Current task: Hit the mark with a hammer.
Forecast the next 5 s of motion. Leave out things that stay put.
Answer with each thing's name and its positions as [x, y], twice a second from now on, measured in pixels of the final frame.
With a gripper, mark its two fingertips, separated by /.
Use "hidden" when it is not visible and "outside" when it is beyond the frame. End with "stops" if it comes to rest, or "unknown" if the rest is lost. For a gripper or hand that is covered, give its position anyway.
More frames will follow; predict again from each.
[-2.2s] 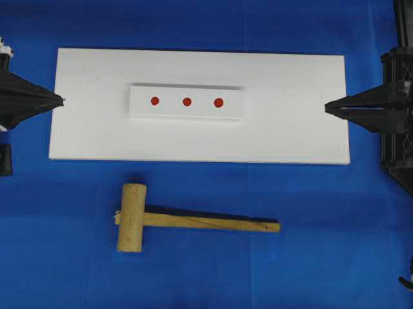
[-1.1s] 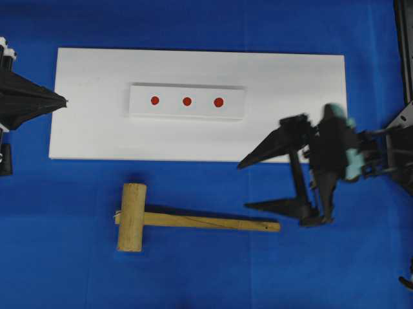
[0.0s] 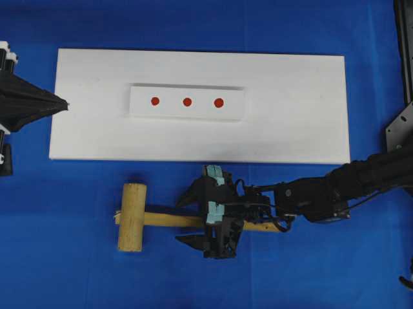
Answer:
wooden mallet: [197, 218] [199, 218] [205, 218] [211, 179] [217, 140] [218, 118] [203, 112] [198, 109] [197, 107] stops
left gripper: [68, 104]/[68, 109] [68, 103]/[68, 109] [68, 104]/[68, 109] [68, 105]/[68, 111] [68, 106]/[68, 112] [68, 106]/[68, 112] [68, 104]/[68, 109] [69, 101]/[69, 107] [79, 94]/[79, 109] [90, 87]/[92, 112] [101, 79]/[104, 115]
right gripper: [176, 205]/[175, 238] [174, 207]/[175, 232] [177, 209]/[179, 223] [181, 171]/[182, 185] [186, 133]/[185, 148] [185, 111]/[185, 127] [172, 101]/[177, 117] [168, 97]/[174, 114] [166, 96]/[173, 113] [165, 95]/[172, 111] [164, 93]/[170, 110]

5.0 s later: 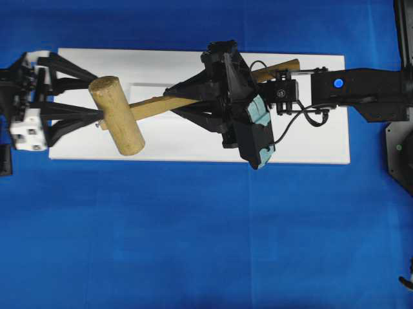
wooden mallet: [194, 106] [193, 107] [192, 108] [191, 109] [190, 111] [188, 113] [187, 114] [187, 111] [195, 109] [207, 100] [219, 89]
left gripper: [101, 79]/[104, 115] [116, 81]/[119, 111] [130, 83]/[134, 106] [139, 86]/[142, 106] [138, 91]/[139, 113] [137, 95]/[137, 121] [136, 97]/[136, 124] [137, 95]/[136, 122] [126, 86]/[125, 127] [111, 84]/[110, 127] [96, 83]/[94, 127]
right gripper: [164, 93]/[170, 110] [165, 91]/[171, 111] [166, 89]/[172, 112] [168, 89]/[174, 115] [173, 91]/[178, 121] [178, 94]/[181, 128] [181, 98]/[182, 127] [182, 104]/[180, 117] [190, 103]/[189, 115] [203, 97]/[200, 108] [216, 88]/[212, 101]

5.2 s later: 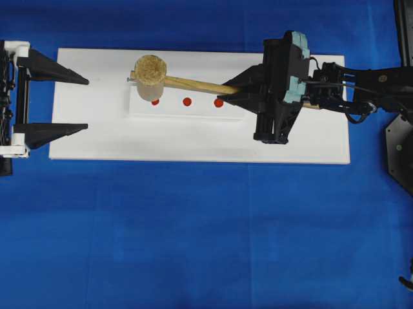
wooden mallet: [225, 84] [223, 89] [222, 93] [229, 95] [240, 94] [252, 92] [263, 94] [273, 98] [283, 102] [286, 96] [279, 86]
right gripper: [221, 85]/[217, 97] [219, 89]/[215, 101] [217, 94]/[214, 105] [223, 95]/[220, 106] [235, 94]/[231, 105] [247, 93]/[242, 105] [258, 95]/[252, 106] [268, 99]/[262, 110] [278, 102]/[272, 114] [281, 97]/[275, 108] [274, 88]/[267, 100]

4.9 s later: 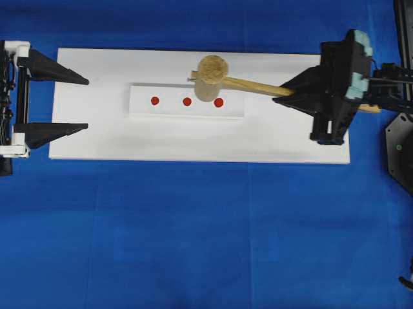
wooden mallet: [285, 86] [258, 89] [232, 93] [215, 95] [214, 96] [214, 97] [214, 97] [214, 99] [212, 105] [210, 111] [208, 114]
left gripper: [89, 82]/[88, 126] [89, 82]/[89, 126] [90, 82]/[89, 126] [93, 81]/[94, 122] [117, 77]/[120, 116] [148, 77]/[153, 115] [157, 79]/[160, 110] [157, 82]/[159, 110] [156, 89]/[158, 108] [155, 96]/[156, 105] [155, 99]/[155, 104]
right gripper: [279, 87]/[272, 99] [253, 90]/[247, 102] [227, 93]/[223, 106] [211, 96]/[207, 108] [210, 97]/[206, 109] [210, 97]/[206, 109] [210, 97]/[206, 110] [210, 99]/[206, 112] [207, 95]/[204, 118] [203, 91]/[201, 124] [197, 93]/[196, 129]

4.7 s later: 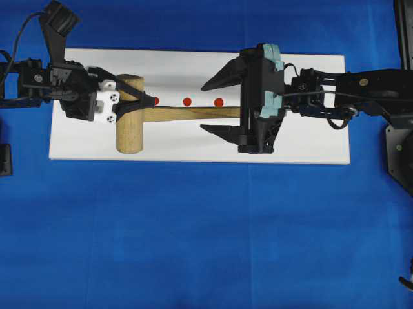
wooden mallet: [209, 114] [208, 115] [208, 121] [208, 122] [213, 122] [223, 121] [233, 119] [235, 134] [229, 167] [221, 186] [213, 200]
left gripper: [154, 99]/[155, 104] [155, 98]/[155, 103] [156, 106]/[156, 111] [156, 109]/[156, 113] [146, 106]/[147, 112] [122, 98]/[125, 109] [97, 90]/[103, 105] [92, 80]/[97, 110] [91, 73]/[96, 109] stops
right gripper: [201, 89]/[200, 126] [193, 95]/[194, 131] [188, 107]/[189, 124] [187, 111]/[188, 126] [191, 111]/[192, 126] [203, 111]/[203, 125] [214, 110]/[213, 125] [218, 127]/[216, 143] [212, 160]/[210, 176] [204, 179]/[202, 195] [195, 194]/[193, 209]

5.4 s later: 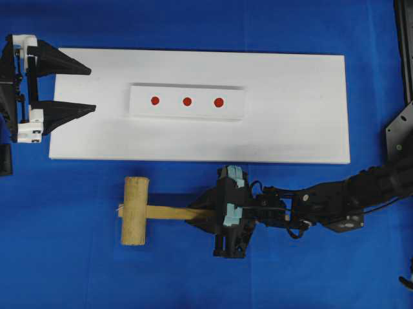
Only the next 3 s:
wooden mallet: [206, 211] [199, 213] stops
left gripper: [91, 71]/[96, 108] [91, 71]/[96, 108] [91, 71]/[96, 108] [90, 72]/[95, 108] [80, 67]/[83, 105] [72, 65]/[76, 105] [52, 70]/[54, 111]
right gripper: [187, 206]/[185, 221] [183, 210]/[181, 224] [185, 209]/[183, 244] [190, 196]/[192, 233] [203, 124]/[206, 165] [252, 62]/[250, 104] [315, 74]/[313, 115]

